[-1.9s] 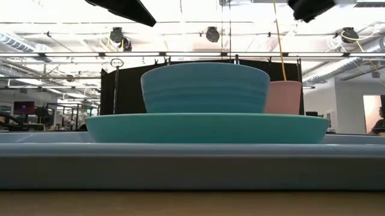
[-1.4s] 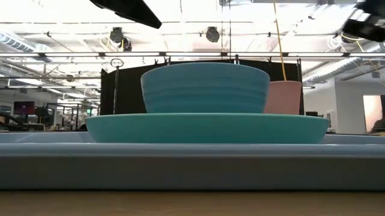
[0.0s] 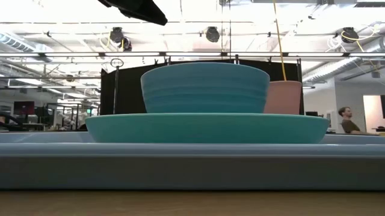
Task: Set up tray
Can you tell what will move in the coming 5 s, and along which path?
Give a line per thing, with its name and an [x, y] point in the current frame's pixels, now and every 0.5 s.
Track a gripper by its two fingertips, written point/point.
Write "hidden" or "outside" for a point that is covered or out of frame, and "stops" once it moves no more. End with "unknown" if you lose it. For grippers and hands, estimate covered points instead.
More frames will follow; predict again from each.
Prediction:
yellow cloth napkin: hidden hidden [378, 137] [378, 137] [377, 137] [371, 136] [367, 136] [365, 136] stops
robot's left gripper: [166, 21]/[164, 18] [167, 22]/[165, 18] [167, 30]/[165, 27] [165, 36]/[163, 33] [165, 36]/[163, 33] [165, 36]/[163, 33] [163, 37]/[161, 33] [164, 37]/[161, 33] [163, 38]/[161, 33] [162, 37]/[159, 32] [163, 52]/[160, 48]

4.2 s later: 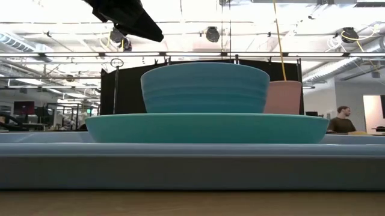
yellow cloth napkin: [365, 136] [364, 136] [363, 136] [369, 130] [371, 103] [359, 102] [306, 89] [248, 89] [210, 97] [182, 95] [157, 94]
robot's left gripper: [162, 38]/[160, 33] [161, 41]/[159, 37] [163, 52]/[161, 48] [162, 50]/[159, 47] [154, 42]/[150, 37] [153, 41]/[149, 35] [153, 41]/[148, 35] [144, 35]/[137, 27] [129, 29]/[119, 20] [127, 30]/[117, 23] outside
robot's right gripper: outside outside outside outside outside [355, 65]/[355, 65] [302, 48]/[302, 48] [243, 55]/[243, 55] [208, 67]/[208, 67] [187, 69]/[187, 69] [168, 62]/[168, 62]

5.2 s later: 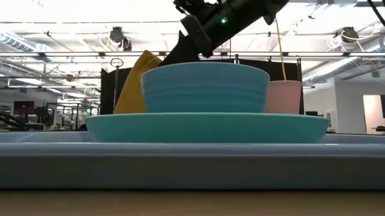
yellow cloth napkin: [147, 94] [132, 88] [132, 88] [132, 88] [131, 88] [130, 88] [121, 89] [102, 91] [82, 91] [60, 88] [45, 84]
robot's left gripper: outside [115, 23]/[113, 20] [125, 37]/[123, 36] [138, 58]/[139, 61] [144, 59]/[144, 61] [146, 65]/[146, 65] [133, 67]/[133, 67] [111, 67]/[110, 67] [80, 70]/[78, 70] [49, 60]/[47, 60] [28, 58]/[22, 57]
robot's right gripper: [161, 66]/[161, 66] [154, 57]/[154, 57] [154, 57]/[154, 57] [154, 57]/[154, 57] [152, 59]/[152, 59] [152, 58]/[152, 58] [151, 60]/[152, 60] [150, 59]/[153, 59] [151, 57]/[153, 57] stops

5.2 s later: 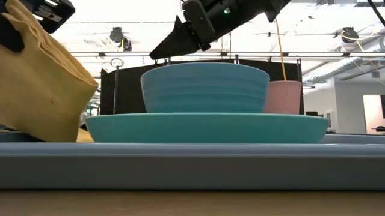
yellow cloth napkin: [41, 83] [33, 90] [29, 106] [27, 120] [36, 131] [36, 132] [36, 132] [36, 134] [38, 136] [42, 138] [43, 139]
robot's left gripper: [27, 51]/[19, 49] [36, 51]/[26, 49] [46, 55]/[1, 43] [25, 45]/outside [59, 67]/[25, 59] [65, 105]/[57, 105] [54, 133]/[53, 133] [62, 148]/[62, 148] [86, 145]/[86, 145] [101, 146]/[101, 146] [107, 145]/[106, 145]
robot's right gripper: [151, 55]/[153, 56] [151, 56]/[153, 56] [151, 56]/[153, 56] [151, 56]/[153, 57] [151, 56]/[153, 56] [164, 20]/[166, 20] [175, 6]/[177, 7] [177, 10]/[179, 10] [181, 25]/[182, 25] stops

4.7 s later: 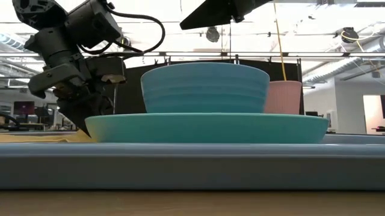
robot's left gripper: [105, 145]/[105, 145] [107, 143]/[107, 143] [112, 116]/[111, 114] [92, 89]/[93, 86] [46, 100]/[48, 96] outside outside outside outside outside outside
robot's right gripper: [180, 25]/[182, 26] [180, 25]/[182, 26] [179, 21]/[180, 20] [177, 10]/[179, 9] [194, 5]/[196, 6] [194, 10]/[196, 9] [199, 22]/[200, 21] stops

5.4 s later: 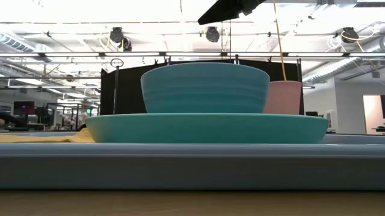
robot's left gripper: outside outside outside outside outside outside outside outside outside [20, 91]/[21, 90] [66, 99]/[67, 99]

